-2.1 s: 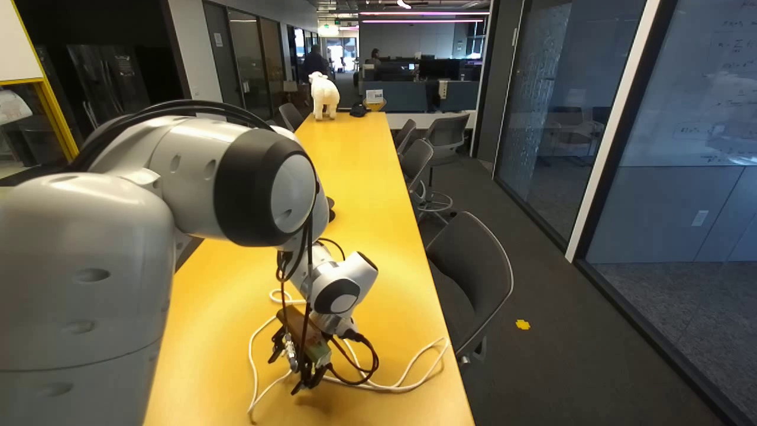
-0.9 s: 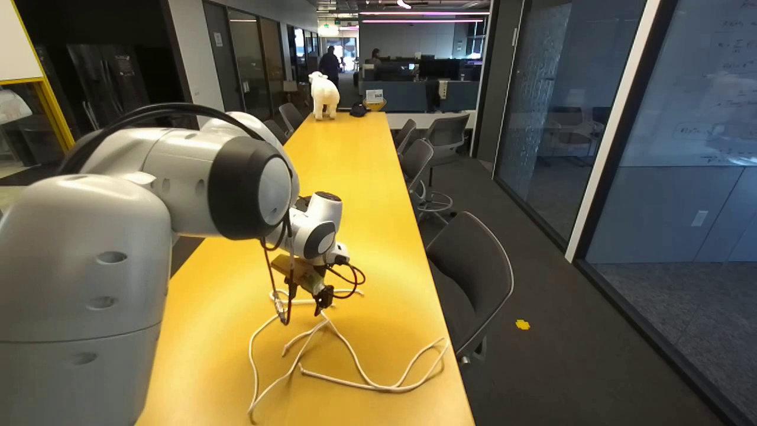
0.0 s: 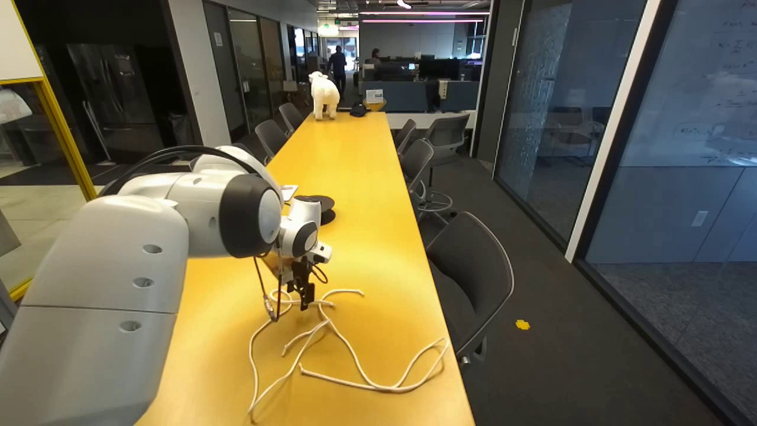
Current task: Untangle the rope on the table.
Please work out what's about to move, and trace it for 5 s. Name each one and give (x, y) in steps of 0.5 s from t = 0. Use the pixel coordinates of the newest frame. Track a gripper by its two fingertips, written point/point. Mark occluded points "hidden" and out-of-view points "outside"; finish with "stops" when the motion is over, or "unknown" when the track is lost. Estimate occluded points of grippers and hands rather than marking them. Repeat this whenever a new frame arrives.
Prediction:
gripper: (304, 309)/(291, 293) (317, 309)/(309, 293) (311, 307)/(307, 290) (309, 306)/(309, 288) (308, 311)/(310, 293) (309, 310)/(311, 292) (312, 306)/(312, 296) (314, 302)/(314, 301) (302, 301)/(302, 300) (279, 296)/(280, 295) (248, 322)/(249, 321)

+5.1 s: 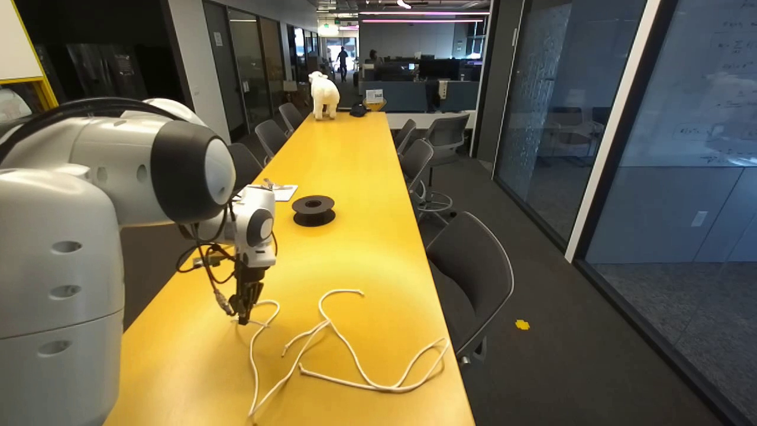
white rope: (277, 354) (269, 356) (266, 360) stops
gripper: (244, 324)/(245, 323) (217, 345)/(219, 344) (206, 371)/(208, 370) (209, 384)/(211, 383) (205, 388)/(219, 379) (244, 375)/(263, 351) (302, 355)/(306, 331) (341, 360)/(343, 334) (373, 380)/(372, 349) (401, 399)/(394, 365) (419, 410)/(405, 376)

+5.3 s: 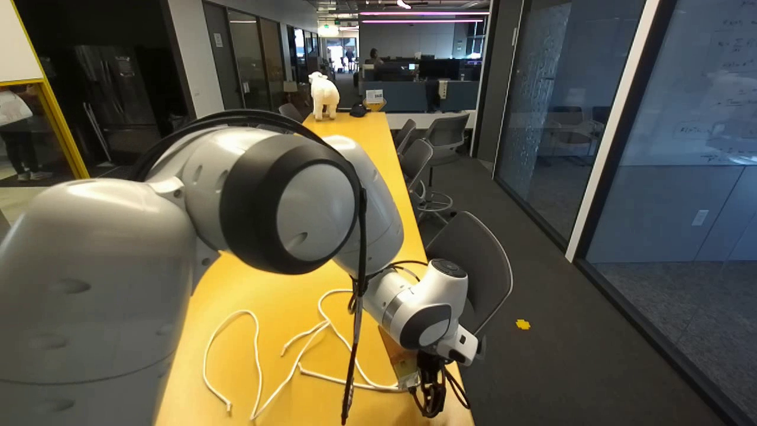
white rope: (373, 350) (373, 350) (373, 350) (374, 350) (375, 350) (371, 348) (360, 342) (350, 337) (344, 335) stops
gripper: (426, 414)/(411, 380) (436, 414)/(419, 380) (437, 413)/(420, 380) (434, 399)/(426, 384) (430, 391)/(429, 389) (426, 375)/(424, 373) (407, 333)/(406, 332) (387, 312)/(386, 312) (364, 316)/(363, 315) (352, 316)/(350, 316) (353, 316)/(352, 316)

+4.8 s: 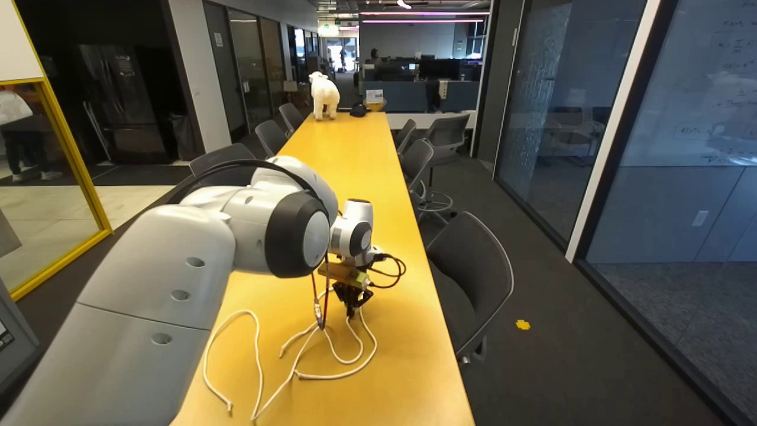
white rope: (339, 335) (346, 336) (352, 337) (366, 335) (379, 333) (376, 333) (373, 333) (369, 333) (366, 333) stops
gripper: (352, 316)/(351, 316) (360, 317)/(359, 317) (385, 323)/(383, 323) (417, 330)/(416, 330) (431, 330)/(430, 330) (421, 326)/(421, 326) (419, 325)/(419, 325) (409, 322)/(408, 322) (391, 321)/(390, 321) (381, 318)/(366, 319) (382, 300)/(356, 301)

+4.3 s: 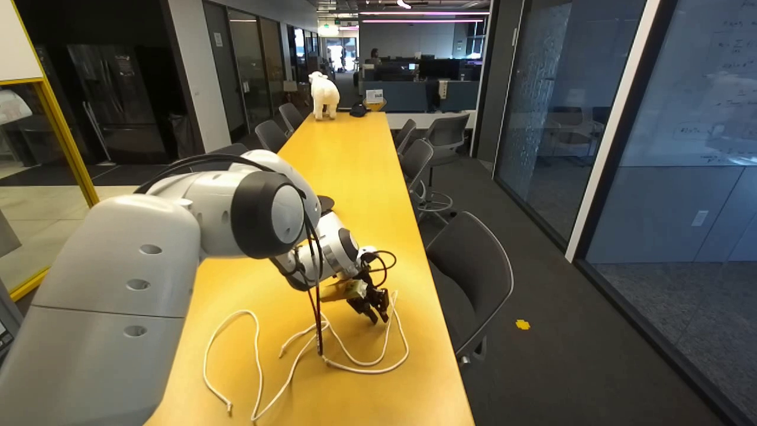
gripper: (386, 320)/(376, 321) (378, 307)/(353, 308) (395, 292)/(369, 293) (416, 290)/(390, 290) (436, 300)/(410, 297) (434, 310)/(408, 305) (426, 307)/(400, 301) (415, 306)/(388, 300) (400, 311)/(372, 304) (388, 317)/(359, 311) (382, 327)/(353, 322)

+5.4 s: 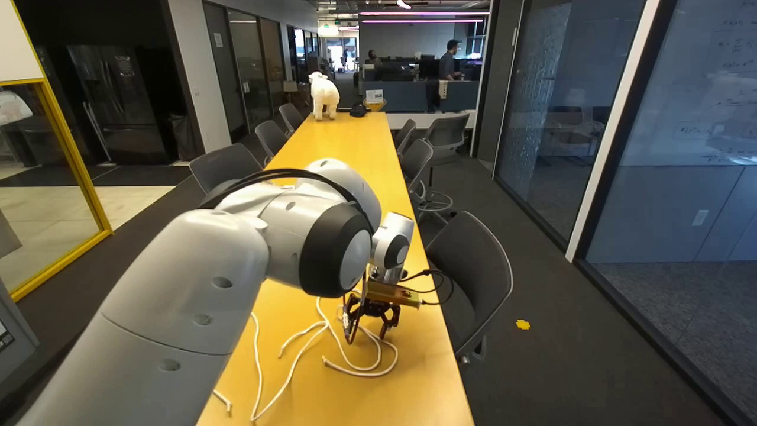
gripper: (381, 339)/(351, 334) (386, 340)/(355, 337) (404, 312)/(372, 309) (391, 312)/(356, 311) (367, 313)/(328, 314) (341, 322)/(298, 324) (321, 332)/(278, 336) (311, 333)/(268, 338) (302, 324)/(259, 327) (307, 328)/(259, 320) (317, 362)/(262, 348)

